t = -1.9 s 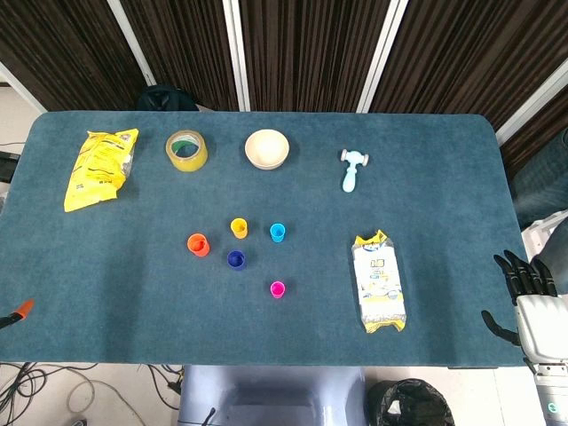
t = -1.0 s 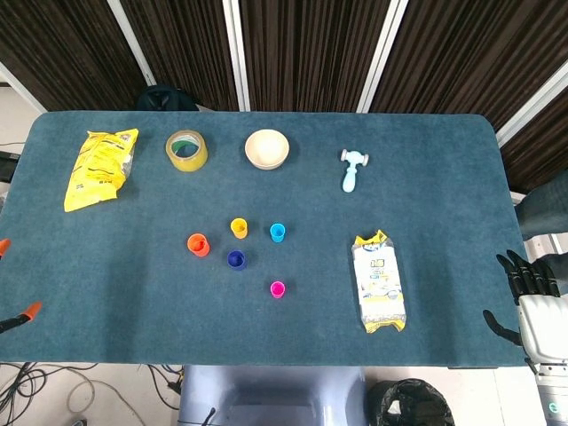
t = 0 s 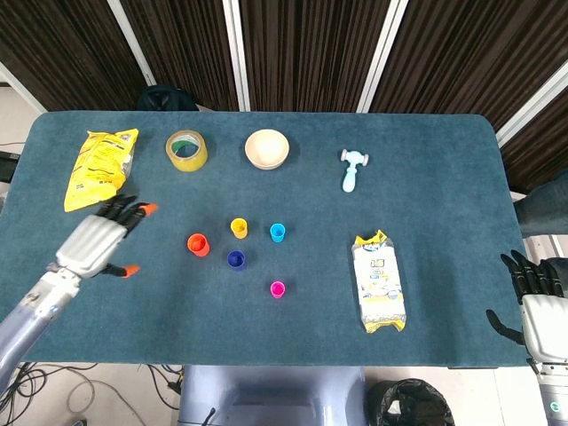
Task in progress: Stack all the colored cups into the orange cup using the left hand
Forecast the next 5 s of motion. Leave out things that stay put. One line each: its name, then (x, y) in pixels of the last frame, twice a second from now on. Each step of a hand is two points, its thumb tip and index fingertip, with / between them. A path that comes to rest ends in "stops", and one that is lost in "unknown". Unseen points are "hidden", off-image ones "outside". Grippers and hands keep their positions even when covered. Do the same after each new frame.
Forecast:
dark blue cup: (236, 260) (236, 260) (236, 260) (236, 260) (236, 260) (236, 260) (237, 261) (232, 242) (186, 231) (189, 237) (198, 244)
left robot hand: (138, 268)/(157, 207) (190, 266)/(221, 219) (212, 272)/(238, 238) (222, 272)/(246, 242) (225, 269)/(245, 247) (229, 268)/(245, 248) (232, 267)/(245, 251) (225, 251)/(238, 233) (181, 241)/(191, 217) (184, 245)/(195, 223) (190, 248)/(204, 225)
right robot hand: (488, 311)/(501, 255) (491, 310)/(506, 254) (494, 309)/(511, 253) (496, 308)/(513, 252) (498, 307)/(516, 251) stops

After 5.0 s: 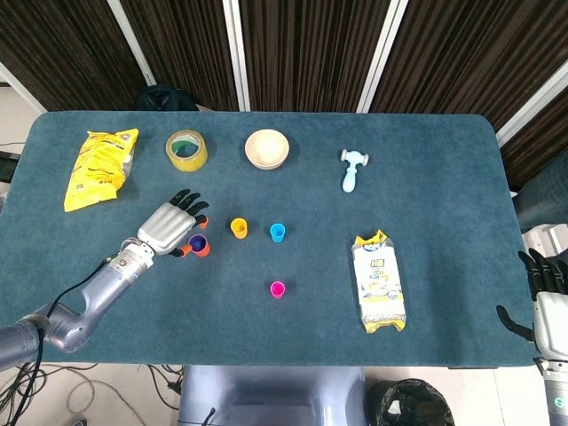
yellow cup: (239, 228) (239, 228) (239, 228) (239, 228) (240, 227) (241, 226) (235, 214) (199, 222) (193, 236) (197, 239) (198, 243)
left robot hand: (190, 248)/(204, 225) (193, 245)/(212, 210) (211, 227)/(226, 188) (230, 238)/(246, 205) (237, 236)/(248, 214) (238, 234)/(247, 216) (232, 223)/(242, 204) (196, 231)/(205, 211) (189, 245)/(200, 226) (193, 248)/(206, 229) (212, 240)/(231, 208)

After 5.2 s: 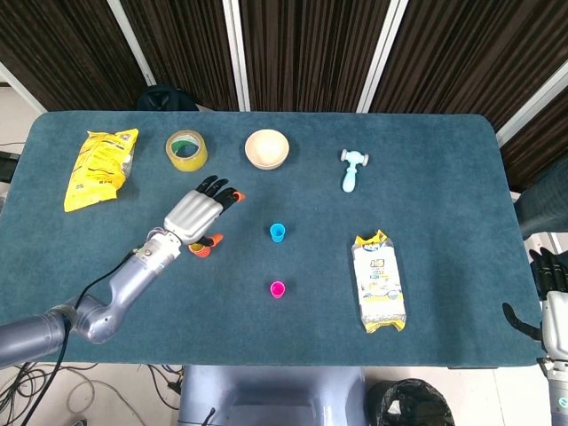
light blue cup: (278, 233) (278, 233) (278, 233) (279, 234) (280, 224) (239, 215) (192, 233) (193, 241) (199, 240) stops
left robot hand: (222, 236)/(243, 197) (257, 236)/(277, 194) (269, 241)/(282, 214) (275, 241)/(285, 223) (276, 231)/(284, 214) (236, 225)/(245, 205) (188, 242)/(197, 221) (190, 248)/(198, 230) (195, 249)/(207, 228) (210, 257)/(231, 216) (268, 290)/(290, 263)

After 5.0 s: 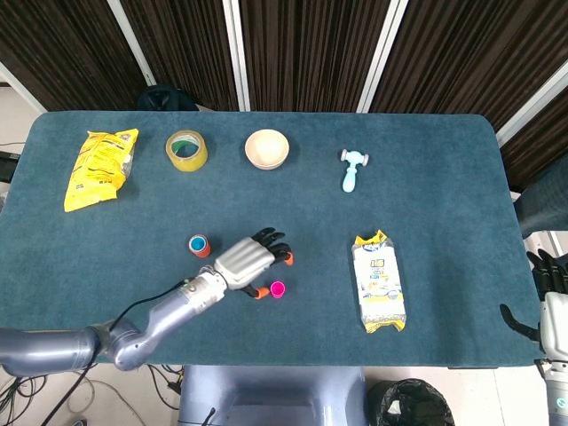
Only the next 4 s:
pink cup: (278, 289) (278, 289) (278, 289) (279, 288) (250, 260) (211, 240) (196, 239) stops
left robot hand: (268, 290)/(290, 263) (272, 303)/(293, 279) (271, 298)/(284, 280) (273, 294)/(283, 279) (245, 267)/(254, 250) (206, 247)/(214, 229) (191, 245)/(198, 228) (189, 249)/(200, 226) (185, 248)/(201, 209)

